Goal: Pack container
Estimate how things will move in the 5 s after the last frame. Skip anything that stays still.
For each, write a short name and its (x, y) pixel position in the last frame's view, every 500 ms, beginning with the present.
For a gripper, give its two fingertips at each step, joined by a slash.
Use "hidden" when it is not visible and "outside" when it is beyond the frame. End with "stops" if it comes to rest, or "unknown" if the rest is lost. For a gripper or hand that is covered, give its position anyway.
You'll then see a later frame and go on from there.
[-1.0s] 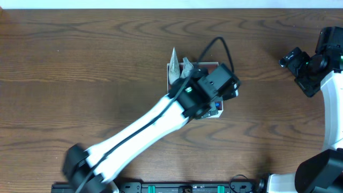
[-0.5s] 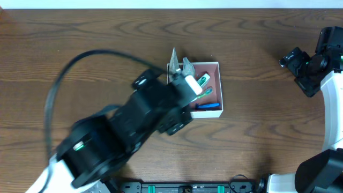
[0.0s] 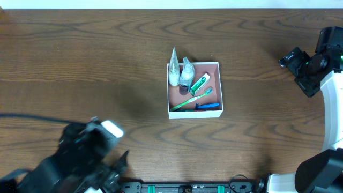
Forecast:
robot's left gripper: (100, 124)/(131, 149) (74, 145)/(110, 146) (94, 112)/(126, 117) (110, 102)/(140, 116) (110, 101)/(138, 112) (97, 108)/(124, 108) (93, 109)/(120, 107) stops
robot's right gripper: (283, 62)/(301, 84) (283, 62)/(301, 84) (283, 62)/(301, 84) (283, 62)/(301, 84) (283, 62)/(301, 84) (283, 62)/(301, 84) (283, 62)/(301, 84) (283, 62)/(301, 84) (283, 62)/(301, 84) (256, 55)/(280, 72) (266, 89)/(296, 101)

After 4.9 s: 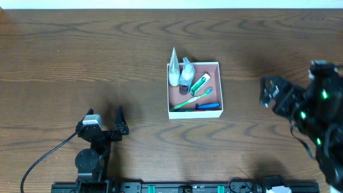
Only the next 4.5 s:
robot's right gripper: (263, 76)/(291, 89) (265, 97)/(295, 102) (248, 100)/(283, 89) (241, 110)/(274, 98) (239, 111)/(268, 102) (241, 111)/(270, 104) stops

